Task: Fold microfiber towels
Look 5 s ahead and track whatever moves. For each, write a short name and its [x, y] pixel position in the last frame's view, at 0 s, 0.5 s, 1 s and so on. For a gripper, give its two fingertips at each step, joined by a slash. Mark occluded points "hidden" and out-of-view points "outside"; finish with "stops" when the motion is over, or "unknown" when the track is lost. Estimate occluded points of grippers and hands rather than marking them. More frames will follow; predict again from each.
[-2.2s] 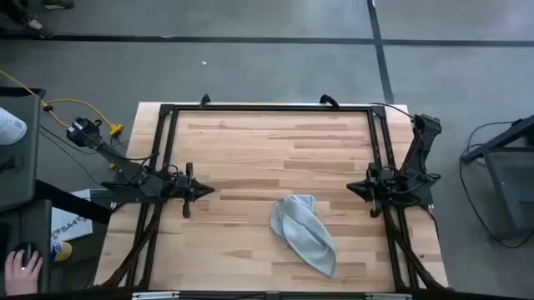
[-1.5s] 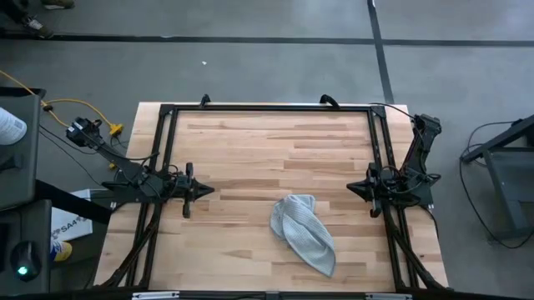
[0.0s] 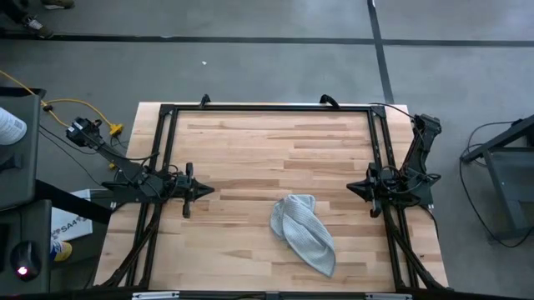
robot's left gripper: [214, 191]/[214, 192] [214, 191]/[214, 192] [221, 202]/[221, 202] [261, 221]/[260, 221] [269, 212]/[269, 213] [270, 210]/[269, 210] [269, 210]/[268, 211] [269, 210]/[269, 211] [281, 201]/[281, 201] stops
robot's right gripper: [347, 186]/[347, 186] [347, 184]/[347, 184] [346, 188]/[346, 188] [337, 209]/[337, 209] [324, 234]/[324, 234] [319, 252]/[319, 252] [319, 264]/[319, 264] [324, 268]/[324, 268] stops

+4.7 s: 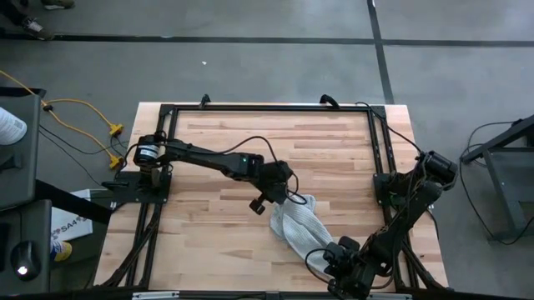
robot's right gripper: [325, 271]/[325, 271] [325, 271]/[325, 271] [325, 271]/[325, 271] [325, 273]/[325, 273] [324, 272]/[324, 272] [324, 273]/[324, 273] [328, 280]/[328, 280] [328, 282]/[328, 282] [331, 274]/[331, 274] [331, 274]/[331, 274] [328, 277]/[329, 272]

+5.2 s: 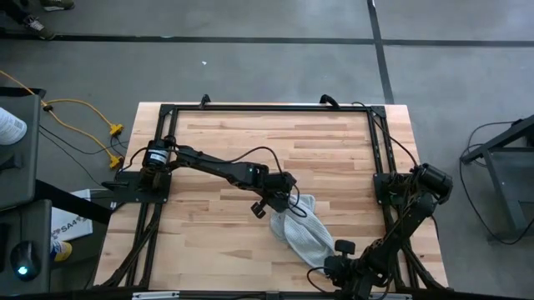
light blue microfiber towel: [304, 232] [304, 232] [304, 232] [304, 232] [303, 231] [303, 229] [302, 225] [299, 215] [295, 203] [289, 192] [281, 179]
robot's left gripper: [285, 203]/[285, 203] [285, 203]/[285, 203] [285, 203]/[285, 203] [285, 203]/[285, 203] [284, 203]/[284, 203] [285, 201]/[285, 201] [286, 190]/[286, 190] [282, 179]/[282, 179] [274, 163]/[274, 163] [258, 159]/[258, 159] [242, 149]/[242, 149]
robot's right gripper: [328, 277]/[328, 270] [331, 278]/[331, 272] [328, 277]/[329, 271] [326, 276]/[326, 270] [325, 271]/[325, 271] [324, 265]/[324, 265] [328, 250]/[328, 250] [330, 227]/[330, 227] [330, 213]/[330, 213] [320, 195]/[320, 195] [310, 169]/[310, 169]

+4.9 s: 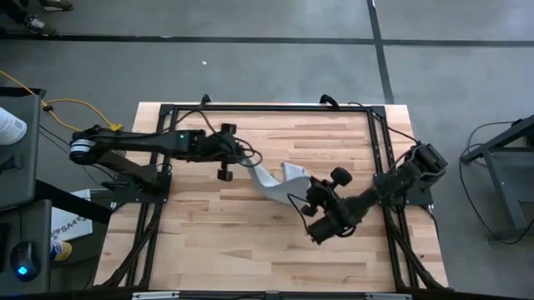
light blue microfiber towel: [282, 182] [275, 168] [275, 149] [277, 134] [282, 122] [281, 137] [273, 152] [279, 127] [278, 125] [271, 165] [269, 180]
robot's left gripper: [243, 151]/[243, 151] [238, 141]/[238, 141] [234, 126]/[234, 126] [233, 101]/[233, 101] [235, 92]/[235, 92] [236, 125]/[236, 125] [232, 136]/[232, 136] [232, 85]/[232, 85] [236, 117]/[236, 117] [229, 165]/[229, 165] [228, 193]/[228, 193]
robot's right gripper: [312, 174]/[312, 174] [312, 146]/[312, 146] [324, 118]/[324, 118] [340, 100]/[340, 100] [343, 95]/[343, 94] [328, 117]/[328, 117] [323, 129]/[323, 129] [345, 91]/[345, 91] [326, 115]/[326, 115] [314, 160]/[314, 160] [316, 189]/[316, 189]

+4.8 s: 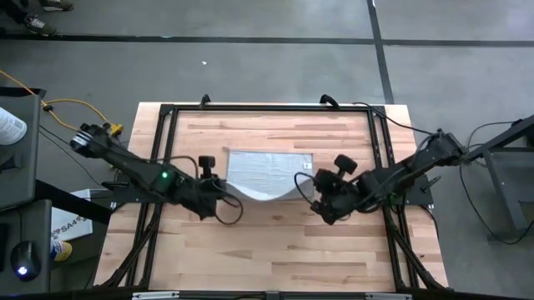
light blue microfiber towel: [270, 175] [269, 187] [268, 195] [267, 203] [266, 209] [265, 214] [265, 217] stops
robot's left gripper: [227, 181]/[227, 181] [227, 213]/[227, 213] [223, 235]/[223, 235] [217, 243]/[217, 243] [217, 252]/[217, 252] [218, 255]/[217, 257] [218, 254]/[216, 259] [218, 253]/[216, 259] [218, 237]/[216, 242] [213, 219]/[212, 222] [219, 202]/[218, 204]
robot's right gripper: [315, 177]/[315, 177] [316, 208]/[316, 208] [314, 232]/[314, 232] [314, 246]/[314, 246] [312, 257]/[312, 257] [308, 268]/[308, 268] [308, 272]/[308, 272] [310, 278]/[310, 270] [301, 260]/[303, 251] [300, 237]/[302, 230] [302, 218]/[305, 212]

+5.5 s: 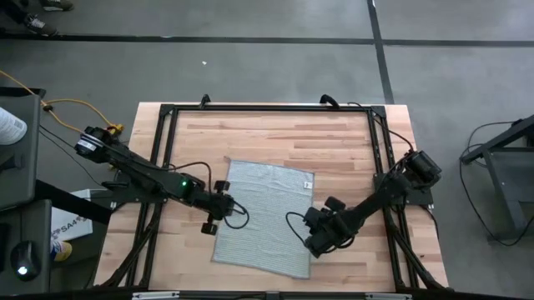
robot's right gripper: [313, 223]/[317, 217] [298, 229]/[301, 223] [295, 225]/[298, 219] [294, 225]/[297, 219] [299, 221]/[302, 214] [301, 218]/[305, 212] [303, 222]/[306, 215] stops

